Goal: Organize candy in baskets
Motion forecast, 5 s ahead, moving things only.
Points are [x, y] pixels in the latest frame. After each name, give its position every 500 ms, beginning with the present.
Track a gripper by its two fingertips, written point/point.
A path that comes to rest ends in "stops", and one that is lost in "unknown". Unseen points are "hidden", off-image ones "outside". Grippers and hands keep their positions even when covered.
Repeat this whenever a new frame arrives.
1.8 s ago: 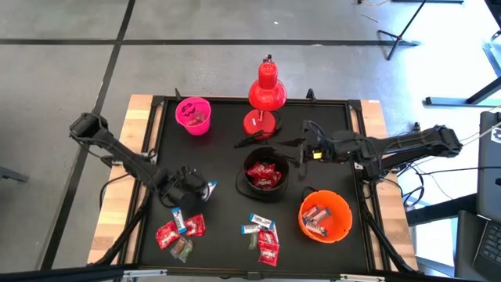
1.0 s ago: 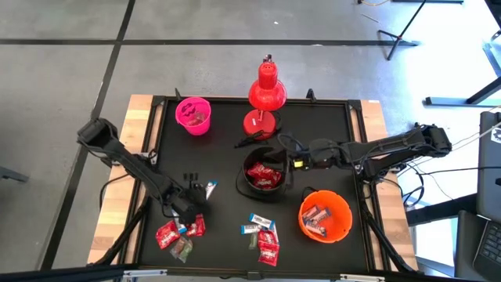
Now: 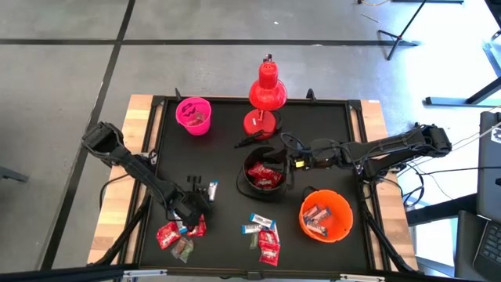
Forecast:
blue and white candy bar: [212, 191] [213, 191] [215, 192] [216, 194] [219, 198] [222, 202] [225, 197] [229, 193] [233, 193] hidden hidden
left gripper: [205, 196]/[214, 203] [208, 196]/[216, 201] [211, 196]/[217, 200] [216, 197]/[221, 200] [223, 199]/[226, 202] [231, 201]/[232, 204] [232, 196]/[232, 199] [233, 191]/[233, 194] [236, 191]/[236, 194] [236, 188]/[236, 193] [234, 184]/[234, 192]
right gripper: [262, 154]/[262, 164] [262, 155]/[262, 164] [262, 156]/[262, 164] [261, 157]/[262, 166] [259, 160]/[262, 171] [257, 162]/[261, 176] [247, 172]/[251, 186] [238, 183]/[240, 196] [234, 187]/[236, 197] [234, 190]/[235, 194] [236, 190]/[237, 192]

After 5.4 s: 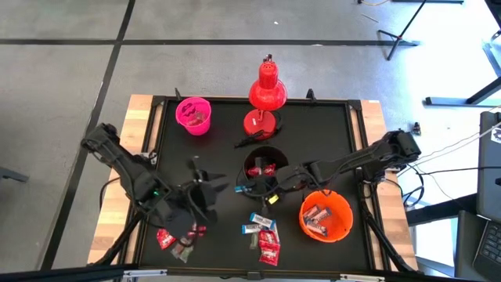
blue and white candy bar: [245, 189] [280, 195] [314, 202] [326, 207] [318, 212] hidden hidden hidden hidden hidden hidden
left gripper: [226, 175]/[229, 184] [228, 173]/[229, 182] [229, 171]/[229, 180] [233, 165]/[233, 174] [233, 167]/[233, 176] [233, 185]/[235, 193] [234, 206]/[237, 213] [256, 225]/[253, 234] [259, 226]/[255, 237] stops
right gripper: [244, 187]/[245, 190] [279, 193]/[279, 196] [313, 199]/[313, 202] [325, 205]/[325, 208] [309, 206]/[307, 216] [292, 205]/[290, 218] [276, 204]/[273, 219] [289, 180]/[287, 198] stops

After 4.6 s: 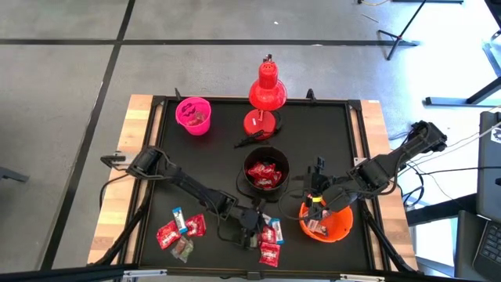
blue and white candy bar: [263, 217] [263, 215] [261, 211] [261, 211] [261, 211] [261, 211] [261, 211] [261, 211] [260, 209] stops
left gripper: [262, 224]/[258, 236] [261, 222]/[258, 234] [262, 221]/[258, 234] [262, 222]/[258, 236] [256, 216]/[255, 225] [240, 202]/[242, 207] [228, 196]/[228, 198] [226, 196]/[226, 198] [225, 198]/[225, 200] stops
right gripper: [291, 178]/[289, 196] [291, 178]/[289, 196] [291, 179]/[289, 196] [291, 179]/[289, 196] [284, 193]/[282, 210] [273, 216]/[274, 231] [267, 227]/[271, 241] [265, 227]/[268, 241] [264, 227]/[266, 238] [263, 228]/[265, 236] [261, 228]/[263, 233]

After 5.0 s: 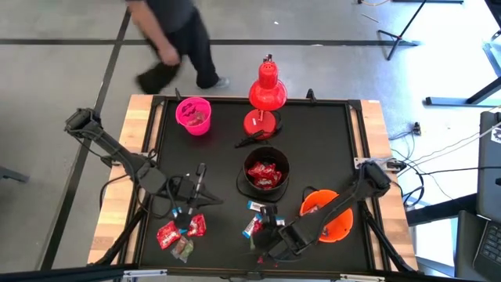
red candy packet: [262, 227] [266, 215] [269, 192] [272, 170] [271, 164] [268, 170] stops
left gripper: [224, 201]/[224, 204] [222, 201]/[222, 204] [222, 201]/[222, 204] [222, 201]/[222, 203] [223, 197]/[223, 200] [223, 197]/[223, 199] [225, 199]/[225, 201] [230, 204]/[230, 207] [236, 213]/[236, 216] stops
right gripper: [261, 228]/[263, 233] [268, 215]/[268, 219] [272, 192]/[272, 196] [273, 168]/[273, 172] [271, 163]/[271, 168] [271, 161]/[271, 173] [276, 186]/[276, 198] [278, 210]/[278, 223] [276, 214]/[277, 227] [277, 220]/[279, 233] [278, 225]/[284, 236]

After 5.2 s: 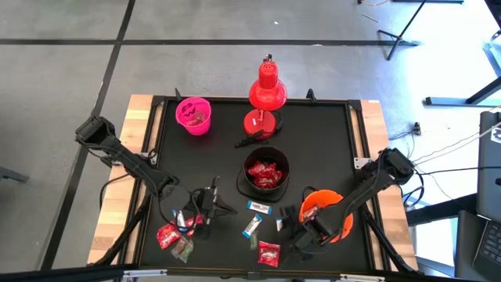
blue and white candy bar: [281, 230] [281, 230] [281, 230] [279, 232] [276, 234] [275, 238] [274, 240] hidden hidden hidden hidden
right gripper: [278, 226]/[284, 236] [276, 226]/[284, 234] [276, 227]/[284, 234] [274, 230]/[282, 236] [271, 232]/[279, 238] [269, 236]/[277, 239] [270, 238]/[275, 240] [276, 236]/[280, 238] [283, 233]/[287, 236] [293, 228]/[296, 230] [308, 217]/[311, 220]

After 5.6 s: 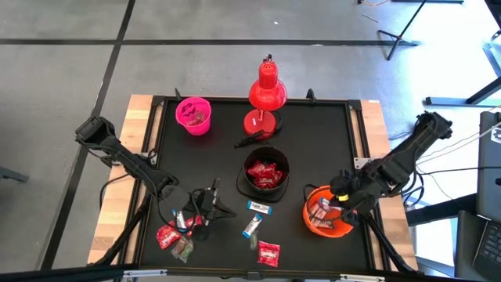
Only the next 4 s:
left gripper: [236, 215]/[236, 217] [238, 219]/[237, 222] [239, 222]/[238, 226] [252, 234]/[248, 242] [255, 236]/[251, 245] [255, 237]/[251, 244] [255, 237]/[252, 244] [256, 238]/[254, 243] [242, 219]/[241, 223]
right gripper: [326, 204]/[328, 208] [310, 205]/[310, 213] [294, 205]/[292, 219] [281, 210]/[284, 224] stops

